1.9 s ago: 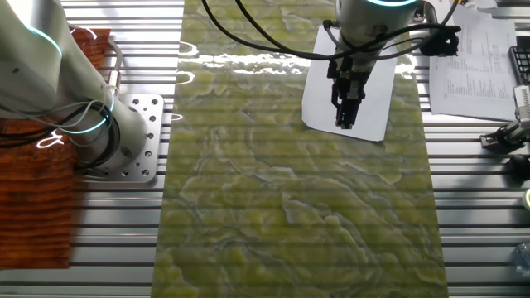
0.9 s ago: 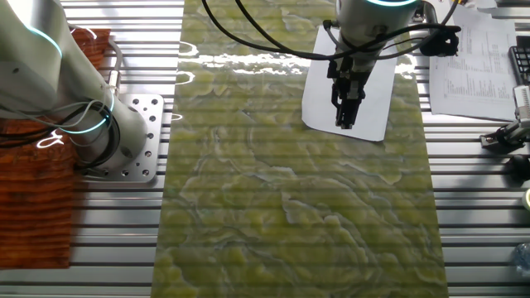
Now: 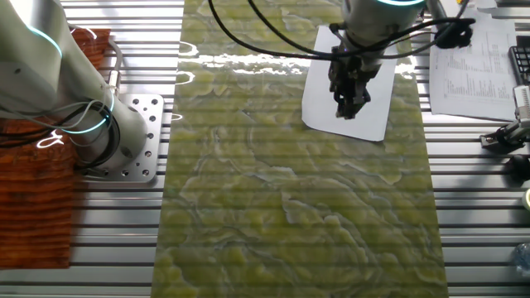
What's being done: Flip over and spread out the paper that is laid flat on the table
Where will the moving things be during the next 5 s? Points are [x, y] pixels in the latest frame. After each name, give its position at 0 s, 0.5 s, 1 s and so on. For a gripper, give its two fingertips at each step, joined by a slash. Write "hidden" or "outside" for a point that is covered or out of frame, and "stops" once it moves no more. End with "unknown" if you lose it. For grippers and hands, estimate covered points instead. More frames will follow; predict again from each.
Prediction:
gripper: [334, 90]/[341, 113] [336, 98]/[337, 102] [333, 86]/[333, 86] [337, 76]/[337, 76] [341, 76]/[341, 76] [341, 77]/[341, 77] [340, 77]/[340, 77] [325, 69]/[325, 69] [323, 60]/[323, 60] [324, 60]/[324, 60] [328, 59]/[328, 59]

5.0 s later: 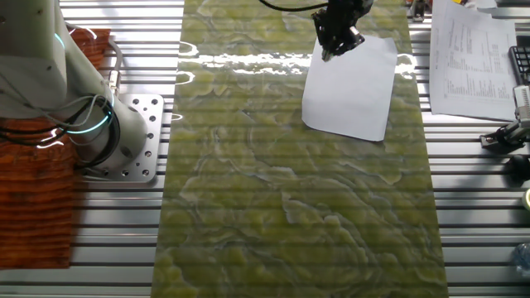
gripper: [328, 59]/[328, 59] [347, 51]/[347, 51] [360, 49]/[360, 49] [359, 49]/[359, 49] [372, 43]/[375, 44] [371, 40]/[379, 43] [373, 40]/[380, 43] [371, 49]/[378, 51] [378, 48]/[386, 50] [384, 46]/[392, 48] [387, 43]/[395, 44]

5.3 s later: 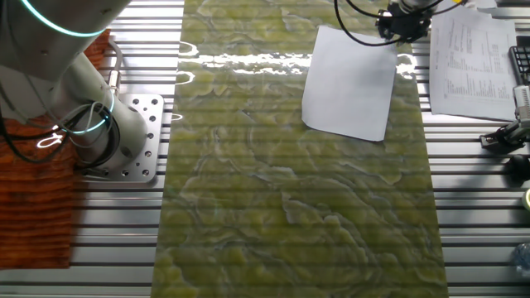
blank white sheet of paper: [349, 83] [349, 83] [348, 83] [343, 83] [339, 84] [337, 88] [336, 89] [335, 87] [335, 86] [337, 82] [346, 73]
gripper: [387, 43]/[394, 45] [384, 43]/[391, 44] [388, 43]/[388, 43] [391, 39]/[391, 39] [385, 44]/[385, 44] [390, 46]/[390, 46] [397, 55]/[397, 55] [394, 40]/[394, 40] [394, 36]/[394, 36] [393, 35]/[393, 35] [406, 19]/[406, 19]

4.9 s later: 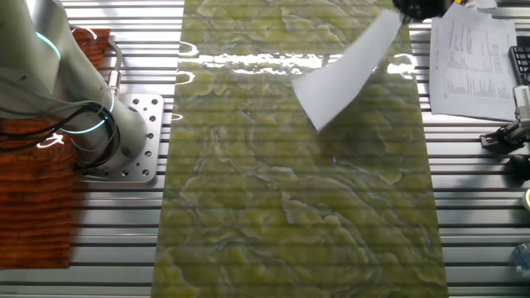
blank white sheet of paper: [345, 73] [352, 72] [366, 74] [371, 75] [364, 69] [356, 68] [352, 72] [350, 72] [347, 71] [348, 66] [355, 48]
gripper: [403, 22]/[403, 22] [411, 16]/[411, 16] [415, 6]/[415, 6] outside outside outside outside outside outside outside outside

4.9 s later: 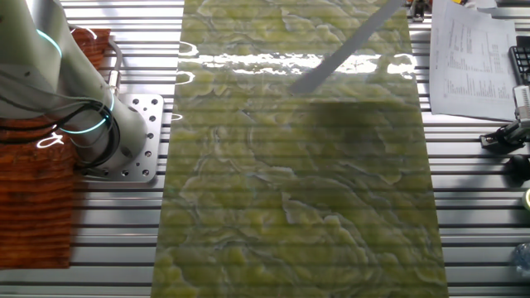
blank white sheet of paper: [351, 47] [371, 53] [390, 73] [376, 56] [359, 53] [341, 50] [338, 50] [335, 50] [334, 50] [331, 50] [323, 49]

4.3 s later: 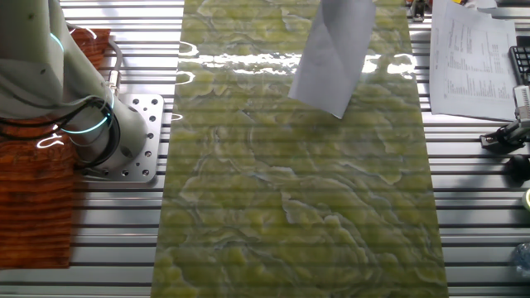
blank white sheet of paper: [335, 50] [326, 50] [317, 49] [309, 48] [340, 55] [370, 61] stops
gripper: outside outside outside outside outside outside outside outside [352, 11]/[352, 11] [356, 3]/[356, 3] [356, 2]/[356, 2]

